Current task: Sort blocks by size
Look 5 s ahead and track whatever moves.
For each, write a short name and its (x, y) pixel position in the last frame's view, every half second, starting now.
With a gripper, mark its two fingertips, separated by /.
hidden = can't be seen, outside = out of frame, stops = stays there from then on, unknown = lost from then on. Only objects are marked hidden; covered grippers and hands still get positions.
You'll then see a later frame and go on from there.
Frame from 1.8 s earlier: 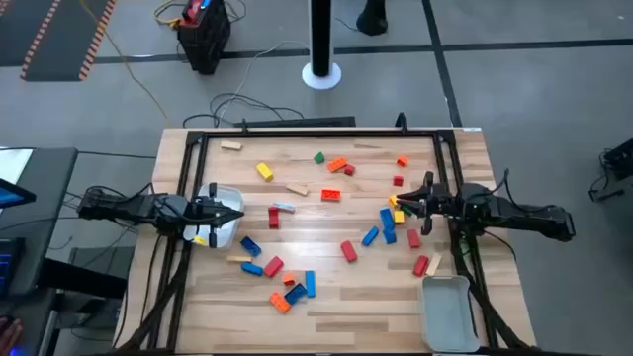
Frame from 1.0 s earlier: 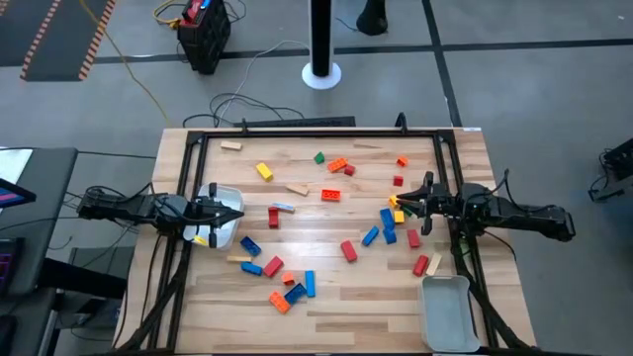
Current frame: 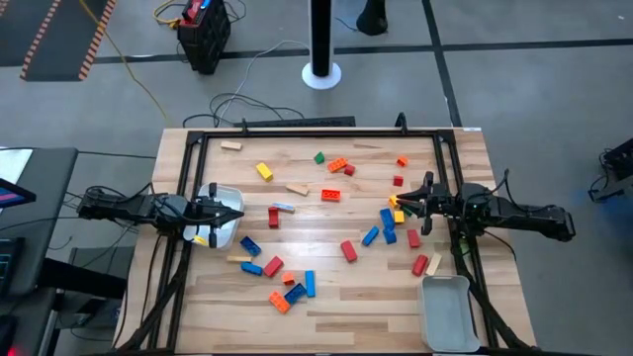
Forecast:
robot's left gripper: (244, 215)/(244, 215) (244, 215)/(244, 215) (245, 212)/(245, 212) (242, 198)/(242, 198) (238, 185)/(238, 185) (237, 192)/(237, 192) (235, 189)/(235, 190) (239, 185)/(242, 193) (255, 194)/(259, 204) stops
robot's right gripper: (395, 202)/(396, 197) (395, 202)/(396, 197) (395, 202)/(396, 197) (395, 202)/(396, 196) (398, 196)/(398, 191) (396, 194)/(396, 189) (385, 196)/(386, 189) (362, 206)/(364, 190) (346, 214)/(348, 197) (347, 234)/(352, 218) (346, 251)/(355, 237)

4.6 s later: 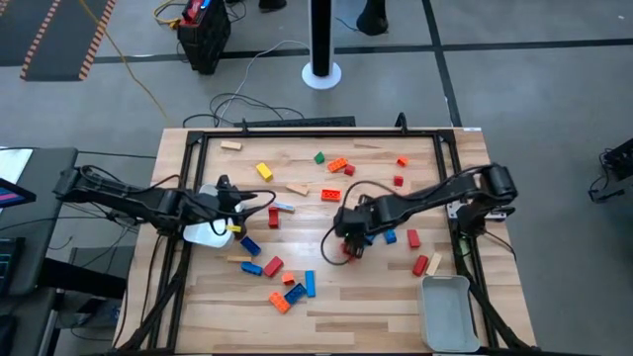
red rectangular block: (348, 251) hidden hidden hidden hidden hidden hidden (282, 213) (279, 213) (279, 215) hidden
robot's left gripper: (258, 196)/(262, 206) (259, 197)/(263, 207) (259, 197)/(263, 207) (259, 200)/(262, 211) (258, 201)/(261, 211) (258, 199)/(261, 210) (258, 203)/(261, 214) (279, 214)/(280, 225) (288, 223)/(288, 234) (289, 222)/(289, 234) (289, 216)/(290, 228)
robot's right gripper: (348, 238)/(353, 223) (347, 253)/(356, 239) (343, 257)/(352, 244) (345, 260)/(353, 246) (351, 255)/(355, 247) (326, 238)/(328, 227) (293, 218)/(294, 207) (276, 219)/(277, 208) (276, 223)/(277, 211) stops

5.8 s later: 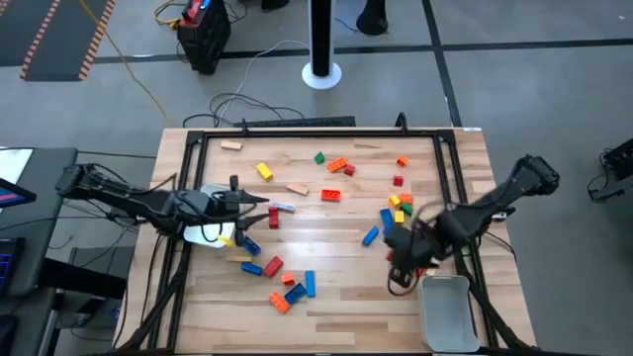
robot's left gripper: (269, 200)/(271, 212) (264, 188)/(266, 200) (263, 188)/(266, 200) (263, 192)/(265, 204) (264, 200)/(265, 212) stops
robot's right gripper: (395, 267)/(400, 258) (436, 301)/(444, 293) (442, 304)/(457, 290) (412, 249)/(428, 238) (410, 246)/(426, 237) (406, 248)/(422, 240) (403, 245)/(416, 238) (411, 244)/(419, 238) (429, 282)/(438, 275) (442, 305)/(455, 297) (433, 289)/(447, 280)

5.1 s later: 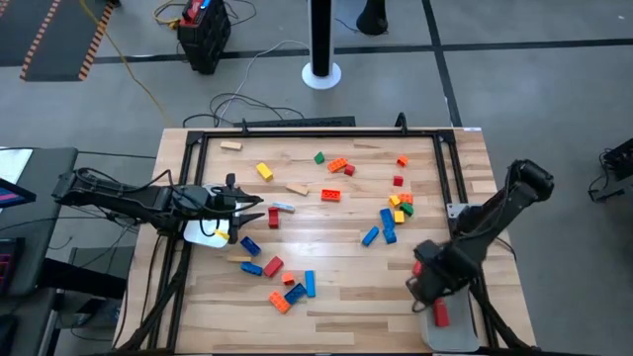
red cylinder block: (420, 265) (420, 265) (420, 265) (419, 264) (395, 266) (382, 276) hidden (387, 277) hidden hidden hidden
robot's right gripper: (428, 282)/(442, 274) (416, 254)/(430, 246) (425, 264)/(437, 255) (429, 265)/(440, 255) (392, 247)/(402, 237) (378, 271)/(388, 260) (372, 281)/(381, 269) (380, 274)/(385, 266) (399, 266)/(405, 257) (429, 290)/(438, 283) (433, 296)/(442, 289)

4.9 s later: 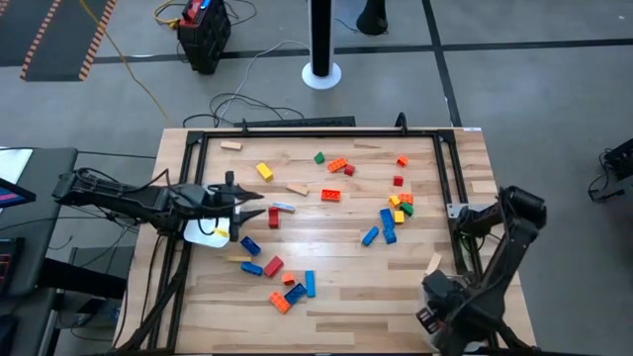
blue cylinder block: (370, 235) (370, 235) (370, 235) (370, 235) hidden hidden hidden hidden hidden hidden (431, 295)
robot's left gripper: (265, 196)/(266, 208) (263, 178)/(267, 190) (274, 182)/(278, 194) (275, 182)/(279, 194) (273, 203)/(276, 213) (259, 217)/(261, 228) stops
robot's right gripper: (436, 298)/(445, 291) (433, 287)/(440, 277) (444, 298)/(450, 287) (437, 292)/(446, 275) (377, 256)/(382, 237) (372, 243)/(367, 226) (377, 242)/(371, 226) (382, 235)/(379, 228) (402, 257)/(402, 249) (443, 301)/(446, 293) (453, 294)/(462, 279)

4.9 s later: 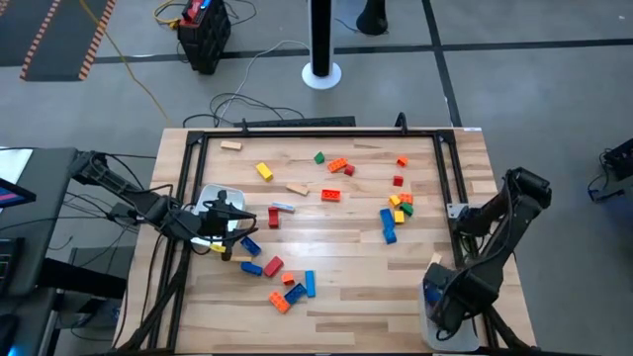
blue rectangular block: (387, 219) (387, 219) (387, 219) hidden hidden (342, 209) stops
small yellow cube: (399, 217) (399, 217) hidden hidden hidden hidden (358, 217) (331, 219) (324, 223) (313, 230) (306, 233)
robot's left gripper: (257, 217)/(258, 229) (257, 217)/(258, 228) (256, 215)/(258, 226) (256, 215)/(258, 226) (256, 215)/(258, 226) (256, 215)/(258, 226) (274, 227)/(274, 239) (291, 216)/(293, 227) (304, 218)/(305, 235) (311, 225)/(310, 241) (317, 227)/(316, 241)
robot's right gripper: (454, 299)/(462, 284) (417, 247)/(428, 234) (399, 224)/(411, 215) (392, 217)/(404, 209) (395, 222)/(406, 213) (394, 222)/(400, 216) (354, 223)/(358, 215) (326, 224)/(327, 215) (324, 232)/(323, 222) (311, 235)/(310, 225) (306, 239)/(304, 230)

